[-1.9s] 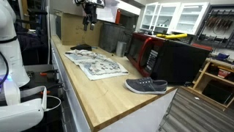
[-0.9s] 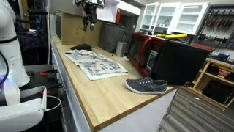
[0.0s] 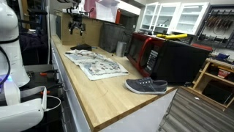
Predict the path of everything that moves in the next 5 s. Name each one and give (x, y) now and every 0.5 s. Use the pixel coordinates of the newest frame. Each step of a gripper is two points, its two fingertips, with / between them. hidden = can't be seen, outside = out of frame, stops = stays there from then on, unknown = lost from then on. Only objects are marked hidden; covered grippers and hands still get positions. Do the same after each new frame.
gripper: (81, 36)/(72, 34) (78, 44)/(68, 42) (78, 48)/(68, 47) (77, 51)/(68, 49) (77, 51)/(73, 51) (81, 50)/(80, 50) (87, 48)/(87, 48) (92, 51)/(92, 51) (96, 53)/(96, 53) (99, 57)/(99, 57) (102, 61)/(102, 61)

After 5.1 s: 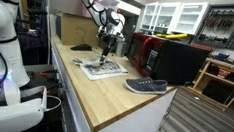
gripper: (102, 61)/(102, 61) (103, 64)/(103, 64) (103, 65)/(102, 66) (108, 55)/(106, 56) (104, 44)/(100, 46) (104, 52)/(98, 53) (104, 52)/(98, 53) (102, 53)/(97, 53) (104, 58)/(99, 57) (103, 58)/(100, 56) (106, 59)/(103, 57)

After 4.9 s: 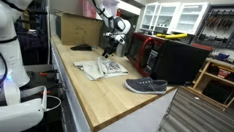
white printed towel: (101, 69) (101, 69) (101, 69) (101, 69) (101, 69) (101, 68) (102, 68) (103, 67) (104, 68) stops
gripper: (106, 58)/(103, 56) (106, 62)/(103, 60) (110, 64)/(107, 62) (110, 64)/(107, 63) (107, 63)/(106, 62) (105, 59)/(105, 59) (107, 57)/(107, 57) (110, 58)/(110, 58) (116, 59)/(115, 59) (119, 59)/(115, 59) (119, 52)/(113, 51)

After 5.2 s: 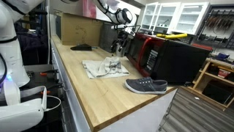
gripper: (119, 52)/(112, 50) (116, 56)/(108, 55) (114, 59)/(106, 58) (115, 59)/(107, 58) (113, 61)/(109, 60) (111, 61)/(111, 61) (113, 61)/(113, 61) (119, 63)/(119, 63) (122, 62)/(122, 62) (131, 61)/(131, 61) (137, 61)/(133, 63)

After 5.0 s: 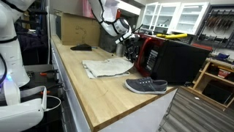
gripper: (137, 61)/(133, 63) (134, 54)/(125, 56) (128, 58)/(118, 58) (122, 59)/(112, 57) (111, 61)/(101, 57) (103, 64)/(93, 60) (99, 66)/(89, 62) (97, 70)/(87, 67) (93, 73)/(89, 71) (92, 71)/(92, 71) (94, 68)/(94, 68)

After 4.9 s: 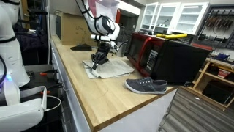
gripper: (94, 69)/(94, 69) (95, 65)/(95, 65) (99, 63)/(94, 62) (102, 61)/(91, 59) (96, 59)/(84, 57) (92, 57)/(80, 56) (88, 59)/(78, 59) (88, 62)/(79, 62) (92, 62)/(84, 63) (93, 65)/(90, 65) (89, 62)/(89, 62)

